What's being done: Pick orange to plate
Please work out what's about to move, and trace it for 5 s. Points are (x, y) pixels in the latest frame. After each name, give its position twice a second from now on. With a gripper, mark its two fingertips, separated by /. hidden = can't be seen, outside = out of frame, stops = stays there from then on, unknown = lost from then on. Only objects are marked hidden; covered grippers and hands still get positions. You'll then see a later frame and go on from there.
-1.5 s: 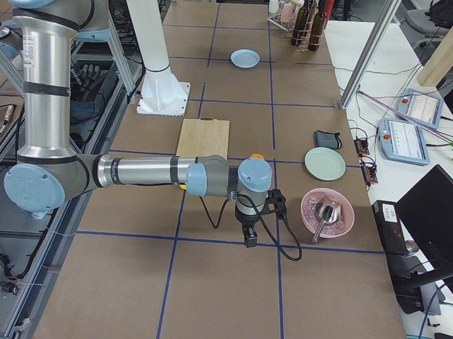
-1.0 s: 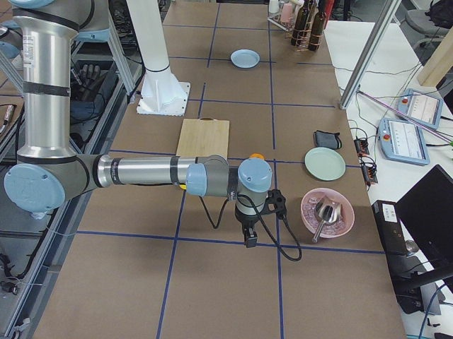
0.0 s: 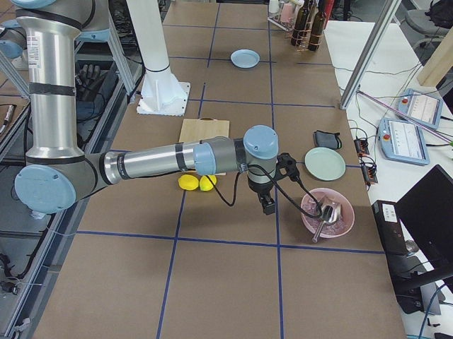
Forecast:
light blue plate: (245, 59) (245, 59) (245, 59) (245, 59) (245, 59) (246, 59) (247, 60) (250, 64) (260, 75) (270, 86) (263, 94)
robot's left gripper: outside outside/(261, 2) (263, 22)/(259, 27) (258, 39)/(256, 45) (252, 48)/(251, 53) (251, 52)/(249, 56) (250, 54)/(250, 56) (251, 55)/(251, 55) (262, 61)/(262, 62) (269, 79)/(269, 79) (260, 90)/(260, 90)

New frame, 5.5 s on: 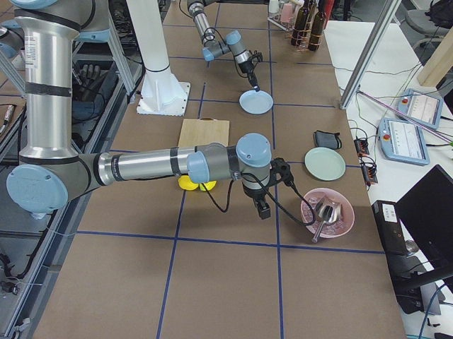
orange fruit: hidden hidden hidden hidden hidden (256, 162) (256, 162) (256, 162) (256, 162) (256, 162) (259, 148)
robot's left gripper: (258, 92)/(257, 92) (263, 78)/(261, 83) (278, 40)/(273, 47) (276, 4)/(273, 11) outside outside stops
robot's right gripper: (252, 192)/(263, 214) (252, 192)/(263, 214) (252, 192)/(262, 214) (252, 191)/(262, 213) (252, 188)/(263, 210) (256, 168)/(268, 187) (261, 144)/(270, 161) (258, 145)/(265, 159) (256, 150)/(263, 165) (253, 157)/(259, 171) (254, 158)/(259, 170)

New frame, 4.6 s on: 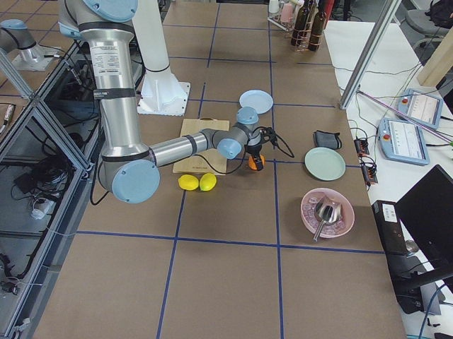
orange fruit: (256, 162) (260, 143) (261, 126) (259, 114) (257, 102) stops
robot's right gripper: (252, 158)/(258, 171) (256, 154)/(261, 165) (260, 114)/(262, 124) (257, 94)/(259, 103) (255, 97)/(257, 106) (255, 95)/(257, 106) (266, 91)/(268, 102) (279, 121)/(287, 136) (266, 178)/(273, 198) (239, 211)/(244, 234) (235, 214)/(240, 238)

